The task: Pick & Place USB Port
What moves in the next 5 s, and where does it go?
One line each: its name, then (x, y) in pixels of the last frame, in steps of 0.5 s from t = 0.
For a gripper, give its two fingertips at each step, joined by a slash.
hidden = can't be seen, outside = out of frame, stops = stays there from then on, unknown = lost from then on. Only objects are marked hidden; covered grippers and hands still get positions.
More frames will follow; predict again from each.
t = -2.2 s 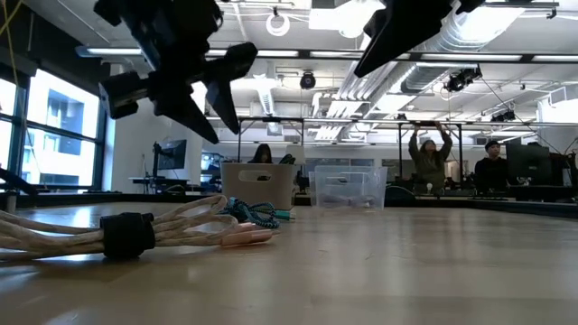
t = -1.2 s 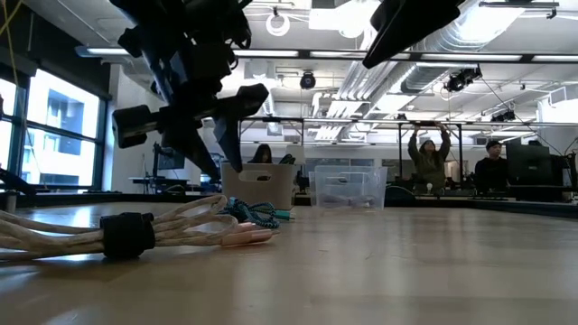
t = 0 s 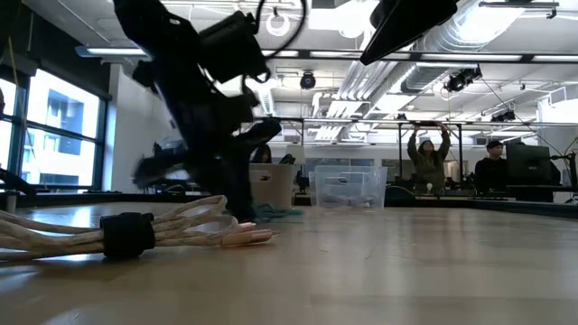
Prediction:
blue braided cable: (260, 213) (261, 130) (260, 101) (256, 155) (255, 177) stops
robot's left gripper: (245, 216)/(241, 218) (246, 168)/(243, 170) (251, 69)/(250, 70) (246, 109)/(242, 113) (250, 134)/(245, 139) (234, 78)/(230, 83) (208, 59)/(202, 64) (194, 122)/(186, 126) (208, 143)/(202, 147) (218, 165)/(211, 170) (222, 165)/(216, 171)
robot's right gripper: (372, 55)/(366, 61) (385, 57)/(377, 63) stops

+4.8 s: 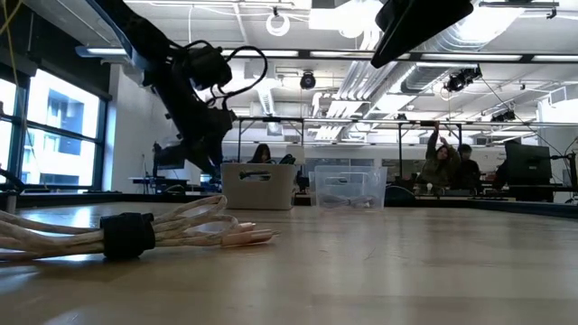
robot's left gripper: (220, 168)/(214, 173) (223, 165)/(217, 170) (213, 170)/(213, 170) (215, 170)/(214, 171) (214, 169)/(213, 170) (219, 151)/(219, 151) (202, 165)/(201, 165) (201, 175)/(201, 175) (207, 192)/(207, 192) (230, 173)/(230, 173) (208, 164)/(208, 164)
robot's right gripper: (386, 59)/(378, 65) (385, 59)/(377, 64) (385, 59)/(377, 64) (385, 59)/(377, 64) (385, 59)/(377, 64) (385, 59)/(377, 64) (388, 109)/(380, 110) (385, 104)/(377, 106) (380, 96)/(372, 98) (385, 92)/(375, 95) (388, 94)/(378, 97)

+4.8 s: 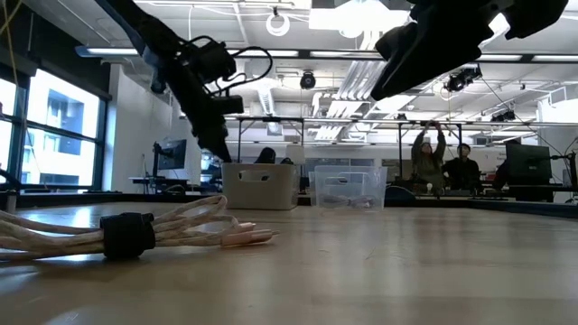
robot's left gripper: (227, 159)/(227, 159) (174, 149)/(174, 149) (119, 92)/(119, 92) (88, 94)/(77, 91) (33, 109)/outside outside outside outside outside outside (113, 63)/(112, 63)
robot's right gripper: (386, 94)/(376, 96) (390, 92)/(379, 95) (385, 83)/(374, 87) (396, 37)/(381, 46) (396, 31)/(380, 41) (396, 31)/(380, 40) outside outside outside outside outside

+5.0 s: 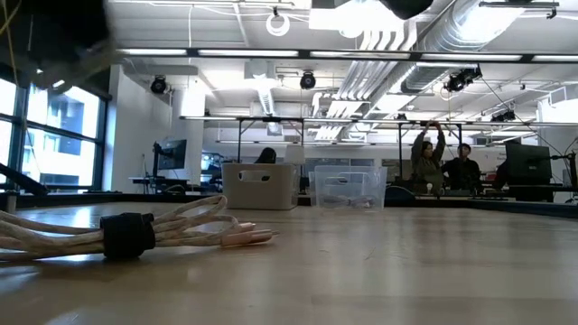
grey coiled cable: (65, 69) hidden (277, 18) (290, 12) (290, 14) (292, 11) (296, 3) (295, 3) (294, 4) stops
robot's left gripper: (113, 63)/(112, 63) outside outside outside outside outside outside outside outside stops
robot's right gripper: outside (353, 7)/(345, 7) (347, 16)/(346, 12) (347, 24)/(349, 20) (340, 26)/(342, 23) (335, 22)/(339, 19) (329, 2)/(330, 4) outside outside outside outside

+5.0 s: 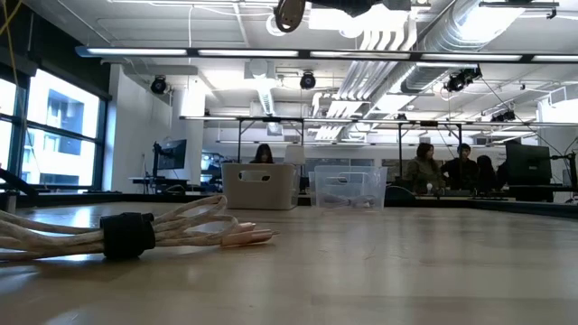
grey coiled cable: (292, 6) (294, 8) (295, 9) (297, 10) (320, 34) (344, 58) (350, 96) (349, 135) (349, 167) (349, 199) (349, 199)
robot's left gripper: outside outside outside outside outside outside outside/(225, 1) (233, 25)/(217, 28) (220, 70)/(206, 75) (210, 44)/(186, 38) (204, 46)/(182, 43)
robot's right gripper: outside outside outside outside (316, 9)/(317, 9) (360, 46)/(360, 46) (354, 99)/(355, 100) (342, 148)/(344, 148) (324, 125)/(331, 128) (308, 104)/(310, 110) (319, 68)/(311, 79)

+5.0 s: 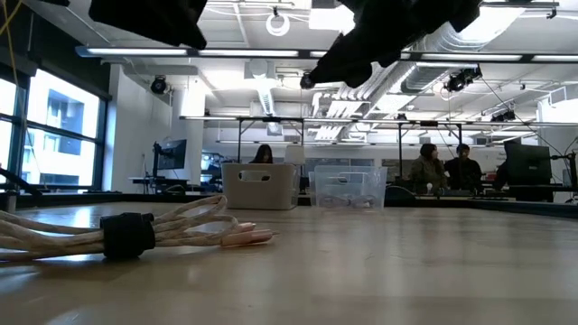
robot's left gripper: (204, 46)/(182, 43) (169, 116)/(140, 103) (175, 135)/(147, 116) (162, 129)/(133, 103) (166, 168)/(134, 151) (144, 158)/(108, 126) (147, 163)/(124, 129) (135, 102)/(119, 43) (124, 146)/(126, 117) (164, 64)/(164, 31) (131, 58)/(125, 31)
robot's right gripper: (319, 68)/(311, 79) (322, 71)/(314, 80) (330, 70)/(321, 79) (338, 64)/(326, 74) (354, 56)/(338, 65) (357, 56)/(340, 66) (379, 49)/(357, 60) (409, 40)/(380, 50) (436, 33)/(400, 45) (441, 40)/(405, 51) (456, 46)/(418, 57)

